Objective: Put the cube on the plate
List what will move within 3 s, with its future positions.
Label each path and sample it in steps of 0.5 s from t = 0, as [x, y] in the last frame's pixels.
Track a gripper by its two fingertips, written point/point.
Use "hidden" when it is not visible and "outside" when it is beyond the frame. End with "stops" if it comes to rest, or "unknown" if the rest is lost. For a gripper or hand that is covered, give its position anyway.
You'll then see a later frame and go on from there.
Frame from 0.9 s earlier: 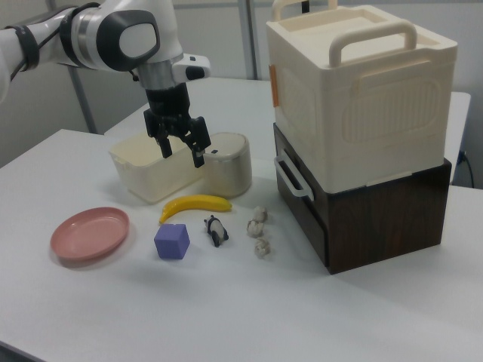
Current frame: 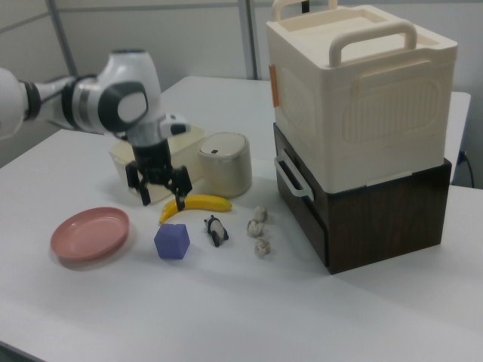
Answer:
purple cube: [172, 241] [168, 238] [164, 235] [138, 231] [112, 228] [90, 225] [90, 225]
gripper: [181, 208]/[149, 204] [188, 239]/[156, 237] [179, 238]/[159, 238] [136, 216]/[118, 214] [94, 219]/[75, 215] [108, 199]/[84, 194] [153, 161]/[127, 155]

